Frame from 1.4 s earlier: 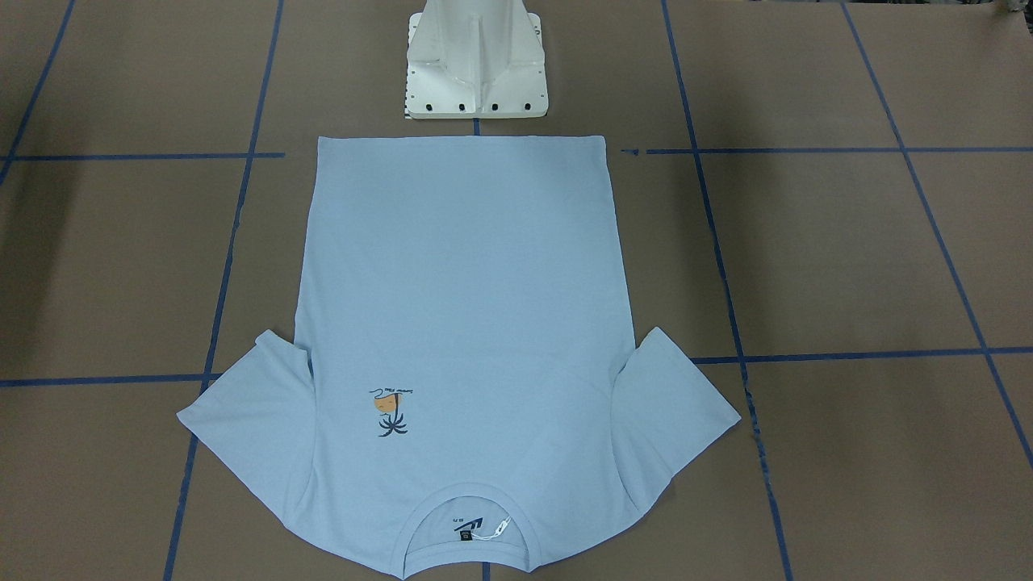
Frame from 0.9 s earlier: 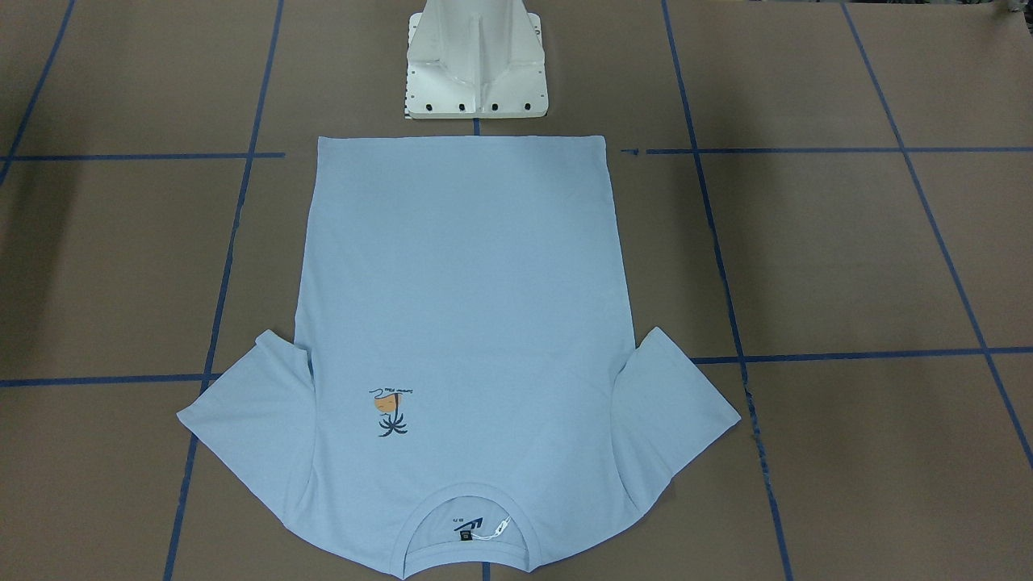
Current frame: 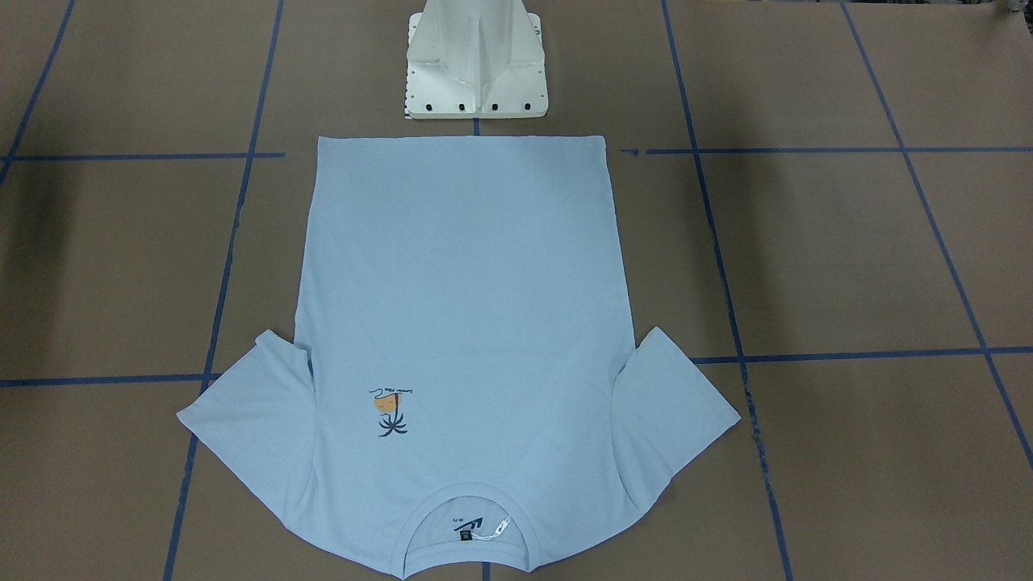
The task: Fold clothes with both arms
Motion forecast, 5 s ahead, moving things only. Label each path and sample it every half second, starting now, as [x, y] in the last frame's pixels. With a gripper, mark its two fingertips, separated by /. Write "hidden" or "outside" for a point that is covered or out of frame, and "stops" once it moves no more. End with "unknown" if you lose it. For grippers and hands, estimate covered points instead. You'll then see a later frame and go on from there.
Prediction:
robot's right gripper: outside outside [116, 379]/[51, 385] [195, 422]/[146, 426] [216, 420]/[173, 423] [214, 418]/[177, 421] [197, 422]/[195, 422] [217, 413]/[216, 413] [317, 389]/[316, 389] [385, 384]/[384, 384] [421, 385]/[387, 381]

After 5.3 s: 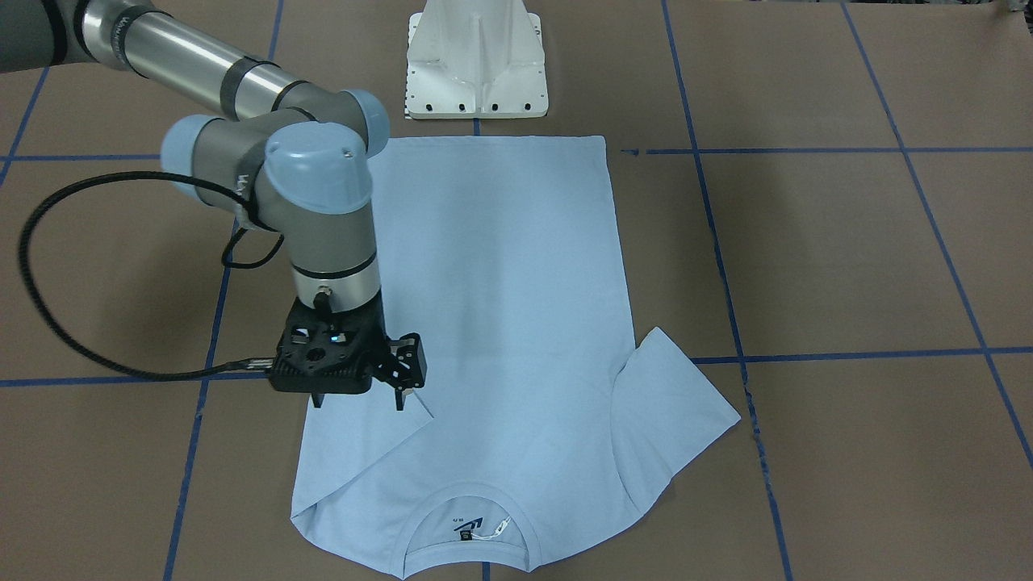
robot's left gripper: outside [979, 351]/[911, 335] [815, 406]/[782, 404] [767, 421]/[735, 421] [747, 421]/[717, 420] [741, 417]/[710, 416] [730, 417]/[719, 417] [706, 416]/[705, 416] [628, 402]/[627, 402] [583, 404]/[582, 404] [565, 402]/[563, 402]
robot's right gripper: [398, 404]/[329, 401] [245, 408]/[153, 417] [97, 385]/outside [75, 375]/outside stops

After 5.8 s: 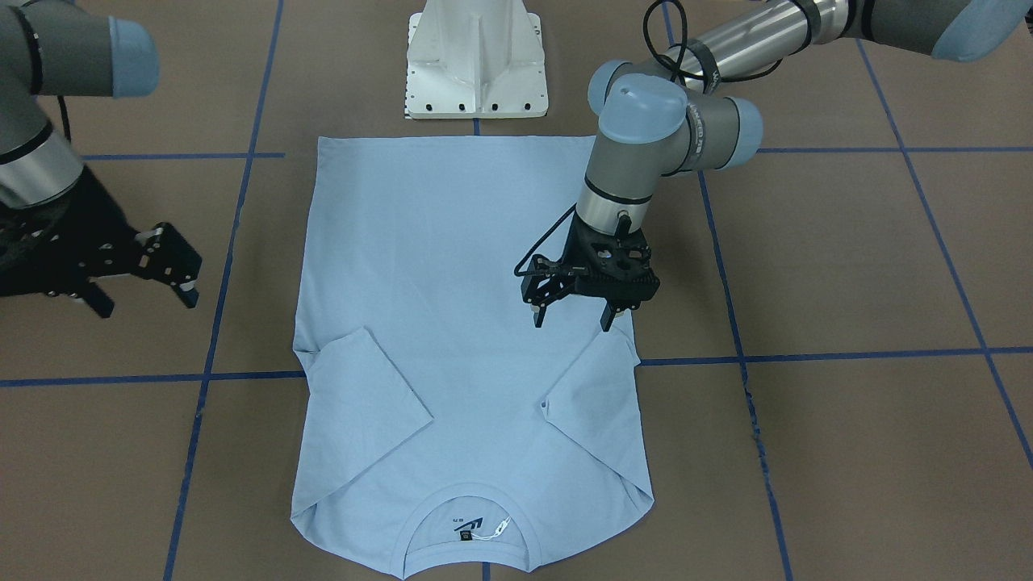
robot's left gripper: [602, 327]/[541, 322] [619, 243]/[563, 232] [632, 170]/[583, 163] [608, 136]/[579, 137] [606, 136]/[581, 138] [606, 139]/[582, 140] [608, 143]/[584, 144] [606, 144]/[587, 145] [595, 144]/[594, 144] [586, 137]/[585, 137] [585, 141]/[584, 141]
robot's right gripper: [197, 300]/[119, 309] [316, 203]/[258, 203] [349, 131]/[302, 128] [351, 121]/[305, 119] [352, 120]/[306, 118] [354, 119]/[307, 117] [354, 119]/[308, 117] [354, 119]/[308, 118] [354, 120]/[307, 118] [339, 127]/[300, 121] [331, 127]/[297, 118]

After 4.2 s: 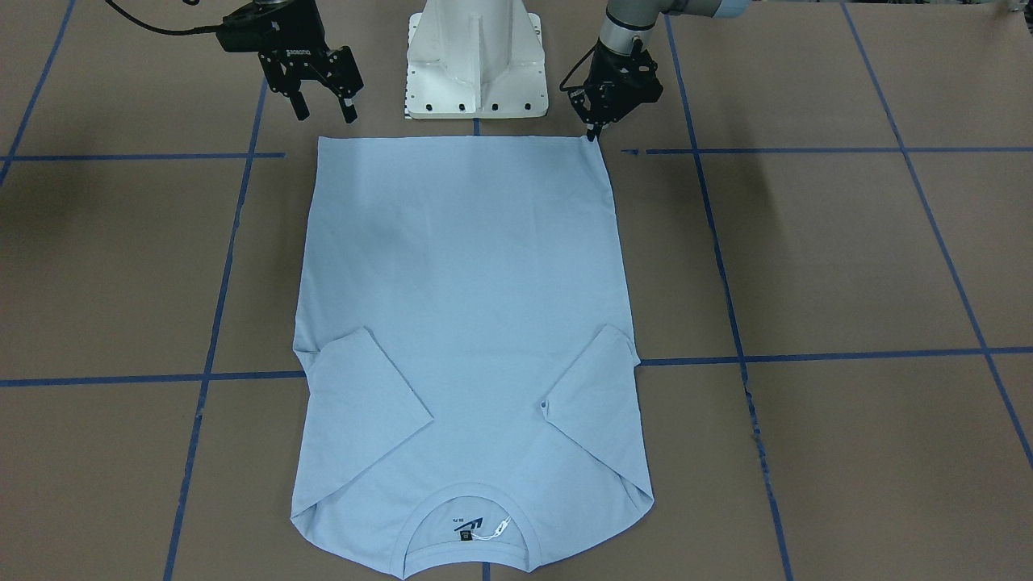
light blue T-shirt: [468, 357] [468, 357] [468, 357] [468, 357] [468, 357] [468, 357] [468, 357] [467, 353] [465, 285] [464, 240] [467, 280]
robot's left gripper: [591, 141]/[591, 141] [586, 138]/[586, 138] [584, 142]/[583, 142] [583, 144]/[583, 144] [583, 143]/[582, 143] [583, 143]/[582, 143] [583, 143]/[582, 143] [582, 137]/[581, 137] [585, 50]/[584, 49] [590, 19]/[589, 19] [624, 145]/[623, 145]
robot's right gripper: [351, 123]/[307, 120] [332, 128]/[297, 121] [332, 126]/[300, 116] [330, 137]/[303, 127] [341, 144]/[316, 136] [333, 148]/[320, 144] [327, 149]/[323, 148] [319, 138]/[319, 138] [302, 55]/[301, 54] [299, 41]/[298, 41] [281, 107]/[280, 107]

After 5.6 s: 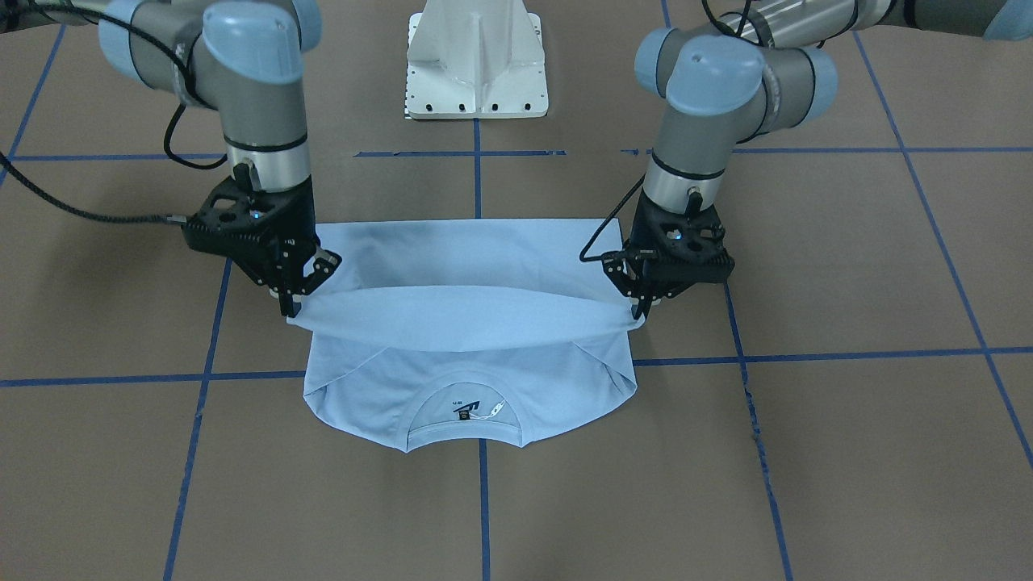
light blue T-shirt: [470, 329] [473, 335] [474, 337] [474, 337] [473, 337] [473, 337] [473, 337] [473, 337] [473, 337] [519, 362] [571, 388]
robot's left gripper: [639, 317]/[638, 317] [641, 387]/[640, 387] [642, 396]/[641, 396] [652, 384]/[618, 380] [661, 290]/[607, 275] [641, 244]/[604, 235] [634, 246]/[605, 240] [627, 246]/[608, 243] [619, 244]/[618, 244] [672, 285]/[672, 285] [760, 407]/[760, 406]
robot's right gripper: [294, 314]/[293, 313] [301, 387]/[300, 387] [293, 397]/[291, 397] [311, 402]/[279, 396] [333, 402]/[270, 391] stops

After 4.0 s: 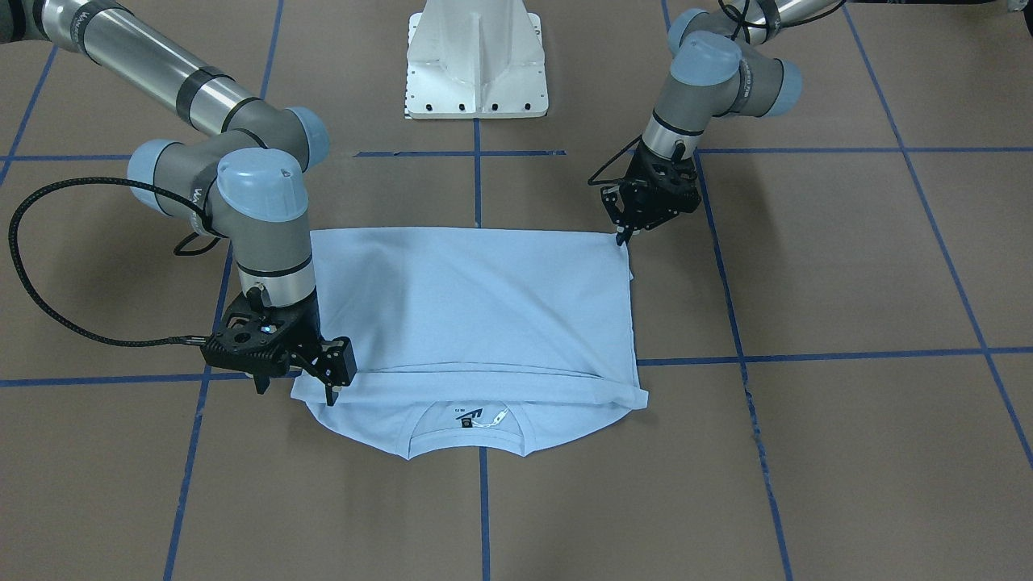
light blue T-shirt: [473, 337] [524, 364] [576, 391] [622, 415] [623, 415] [624, 416] [625, 416] [625, 416] [606, 397] [567, 357] [529, 318]
robot's left gripper: [620, 245]/[620, 245] [683, 294]/[682, 294] [764, 419]/[763, 419] [802, 509]/[800, 509] [815, 491]/[760, 478] [817, 475]/[747, 457] [817, 473]/[747, 456] [817, 473]/[747, 456] [817, 471]/[748, 454] [815, 470]/[746, 454] [806, 469]/[737, 451]
robot's right gripper: [331, 401]/[267, 391] [330, 402]/[267, 391] [331, 402]/[268, 391] [338, 399]/[275, 389] [394, 380]/[340, 366] [462, 353]/[427, 336] [477, 346]/[448, 331] [485, 336]/[458, 323] [478, 331]/[476, 330] [462, 294]/[461, 294] [431, 174]/[431, 174]

